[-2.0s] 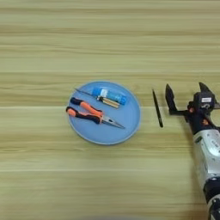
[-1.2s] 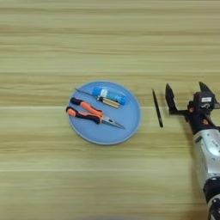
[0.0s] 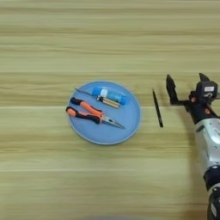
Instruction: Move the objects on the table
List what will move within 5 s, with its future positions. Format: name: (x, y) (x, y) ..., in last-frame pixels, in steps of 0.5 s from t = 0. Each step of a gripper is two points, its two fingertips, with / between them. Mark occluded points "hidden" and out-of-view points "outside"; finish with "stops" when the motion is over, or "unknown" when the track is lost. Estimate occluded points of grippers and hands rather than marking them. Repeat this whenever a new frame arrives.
black tweezers: (157, 108) (157, 108) (157, 108) (157, 108) (157, 108) (157, 108) (157, 107) (156, 107) (157, 106) (158, 96) (162, 83)
black robot gripper: (168, 74)/(200, 73) (156, 63)/(189, 58) (146, 85)/(176, 79) (144, 99)/(173, 94) (144, 100)/(167, 96) (148, 99)/(163, 96) (150, 99)/(153, 97) (149, 99)/(152, 97) (150, 98)/(153, 96) (151, 87)/(154, 86) (155, 74)/(158, 72)

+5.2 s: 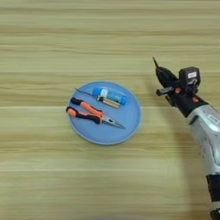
black tweezers: (164, 78) (184, 79) (184, 92) (185, 103) (185, 103) (185, 103) (185, 103) (185, 103) (185, 103) (185, 103) hidden
black robot gripper: (156, 68)/(159, 67) (177, 71)/(180, 69) (177, 84)/(180, 82) (177, 94)/(180, 92) (176, 94)/(182, 92) (174, 93)/(186, 91) (171, 90)/(191, 87) (165, 75)/(193, 68) (147, 56)/(176, 42) (115, 71)/(136, 47) (94, 105)/(107, 76)

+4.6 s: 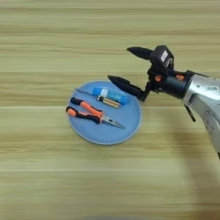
orange and black pliers: (93, 113) (93, 113) (93, 113) (93, 113) (93, 114) (93, 114) (93, 112) (92, 108) (94, 100) (112, 82) (130, 64)
black robot gripper: (108, 76)/(127, 49) (91, 112)/(102, 82) (91, 120)/(102, 92) (93, 127)/(102, 99) (92, 127)/(101, 103) (92, 127)/(99, 106) (90, 124)/(96, 106) (88, 118)/(94, 102) (90, 110)/(96, 96) (107, 91)/(114, 78) (123, 72)/(133, 61)

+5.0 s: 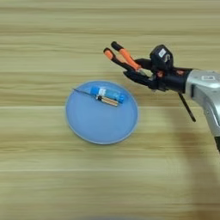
orange and black pliers: (130, 64) (143, 78) (155, 91) (158, 100) (155, 101) stops
black robot gripper: (123, 72)/(133, 61) (135, 84)/(146, 76) (146, 96)/(158, 90) (149, 104)/(162, 99) (145, 104)/(161, 98) (141, 106)/(164, 97) (140, 100)/(165, 90) (136, 78)/(162, 66) (118, 73)/(139, 53) (111, 82)/(128, 60) (106, 96)/(118, 72)

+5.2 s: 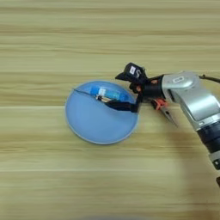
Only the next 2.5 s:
yellow-handled screwdriver: (99, 98) (99, 98) (98, 100) (97, 102) (96, 104) (96, 104)
blue glue stick: (108, 95) (108, 95) (107, 97) (106, 98) (106, 99) (107, 96)
black robot gripper: (104, 103)/(115, 78) (102, 110)/(112, 85) (103, 116)/(111, 90) (104, 121)/(111, 95) (102, 117)/(111, 93) (101, 102)/(114, 83)

